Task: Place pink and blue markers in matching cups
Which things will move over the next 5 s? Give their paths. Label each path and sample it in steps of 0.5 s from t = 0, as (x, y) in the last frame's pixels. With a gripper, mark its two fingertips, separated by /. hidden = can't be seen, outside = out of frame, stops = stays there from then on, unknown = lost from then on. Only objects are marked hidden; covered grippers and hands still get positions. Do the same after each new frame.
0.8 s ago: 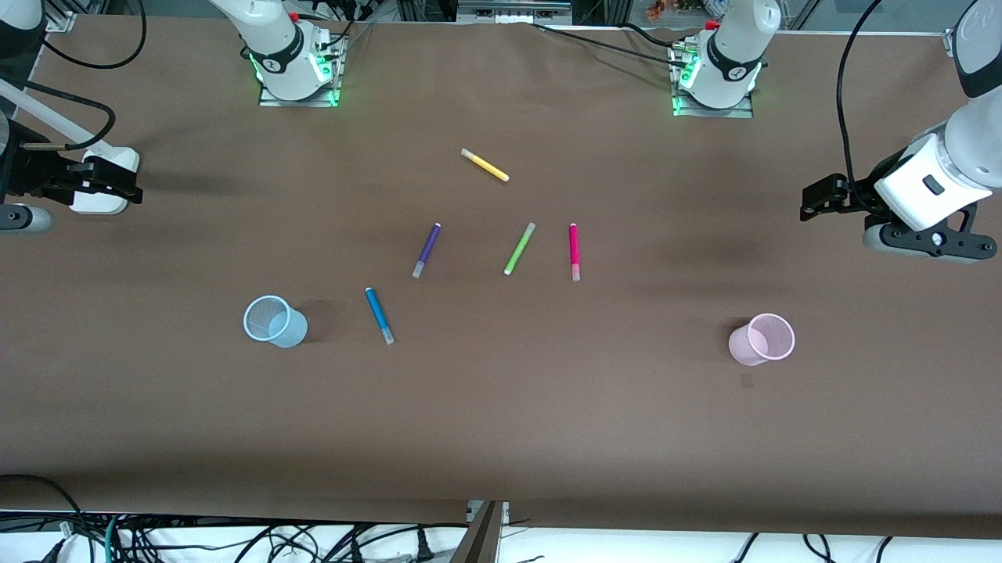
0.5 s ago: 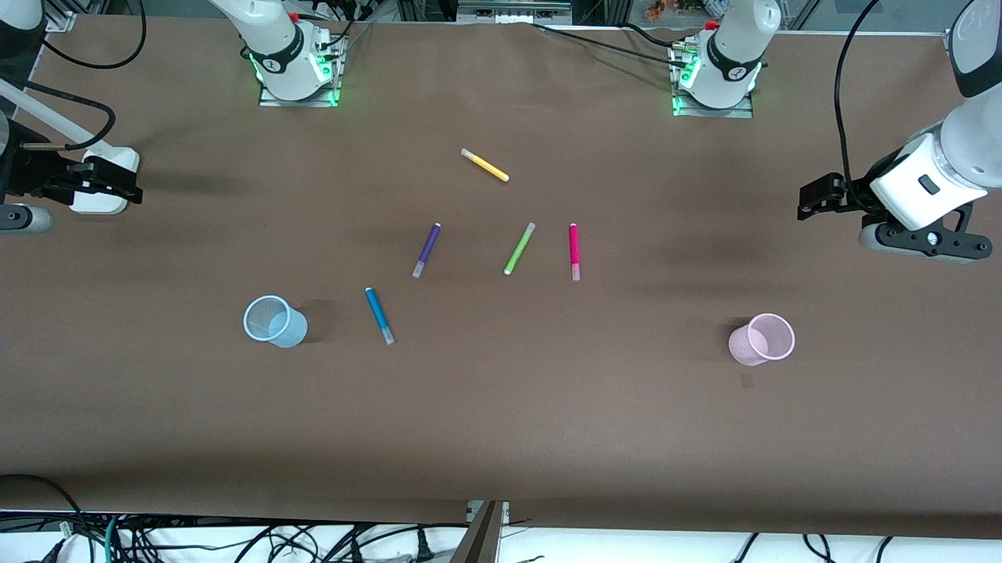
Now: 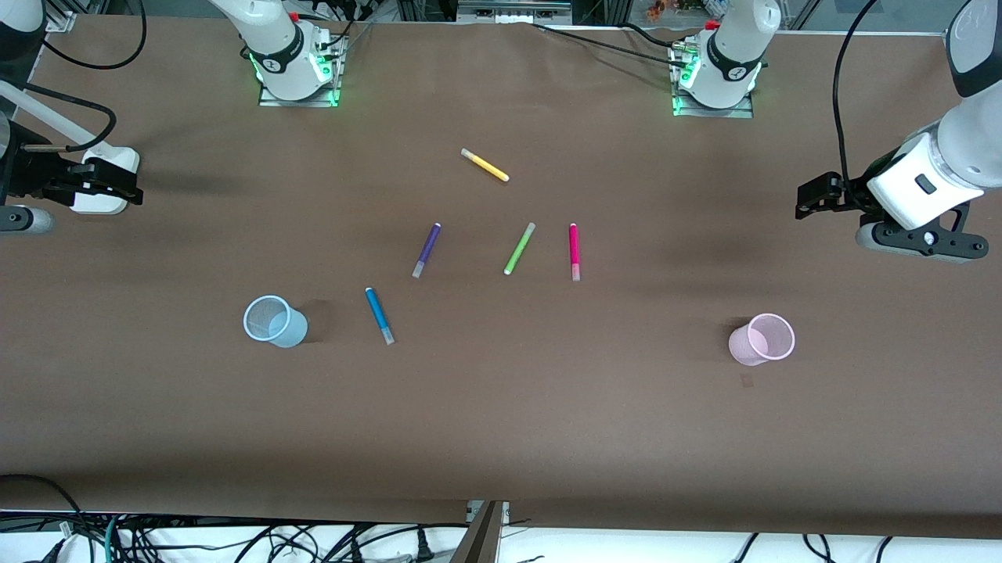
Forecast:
pink marker: (575, 252) (575, 252) (575, 252) (575, 252) (575, 252) hidden hidden hidden hidden hidden (780, 338)
robot's left gripper: (799, 212)/(858, 222) (733, 215)/(791, 223) (617, 243)/(666, 246) (565, 260)/(608, 260) (555, 259)/(594, 260) (554, 256)/(591, 257) (571, 261)/(583, 262) (579, 268)/(586, 268) (628, 272)/(637, 272) (744, 305)/(753, 310) (774, 341)/(780, 348)
robot's right gripper: (75, 200)/(138, 199) (105, 219)/(166, 215) (197, 265)/(253, 254) (274, 313)/(322, 298) (315, 339)/(359, 324) (351, 344)/(391, 327) (364, 344)/(401, 327) (376, 341)/(391, 335) (379, 346)/(386, 343) (344, 345)/(352, 340) (316, 324)/(320, 316)

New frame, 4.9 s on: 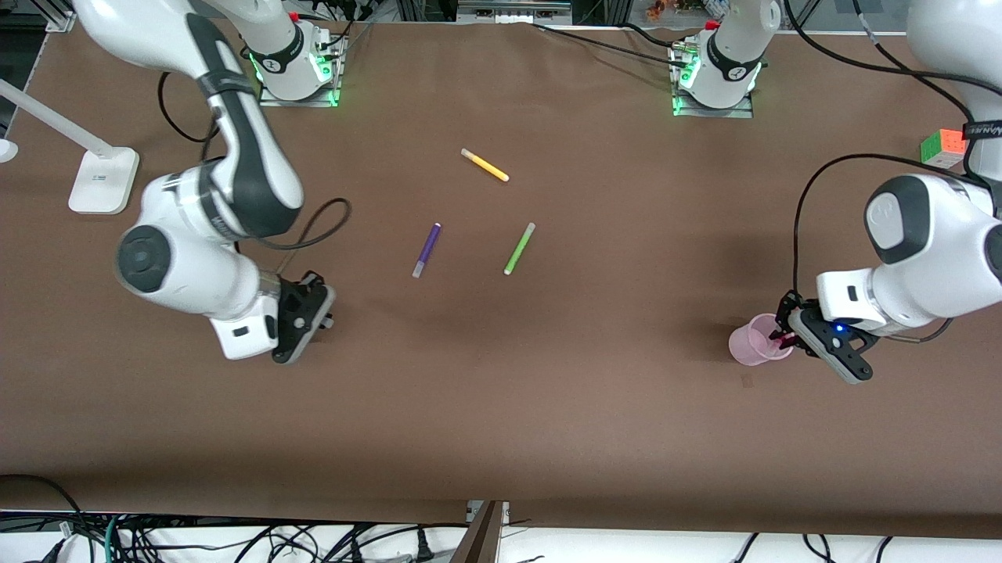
pink marker: (781, 338) (773, 338) (766, 339) stops
robot's left gripper: (774, 336)/(781, 344) (767, 347)/(773, 355) (751, 344)/(756, 352) (758, 345)/(762, 352) (757, 337)/(769, 360) (766, 323)/(795, 360) (781, 267)/(835, 289) (763, 227)/(826, 232) (748, 224)/(809, 230) (761, 211)/(823, 213) (760, 204)/(822, 207)
robot's right gripper: (320, 325)/(325, 317) (300, 326)/(302, 317) (291, 319)/(292, 311) (284, 313)/(285, 304) (276, 326)/(280, 296) (241, 324)/(268, 290) (218, 286)/(263, 275) (181, 261)/(234, 257) (81, 206)/(145, 207) (86, 180)/(149, 181) (89, 183)/(151, 184)

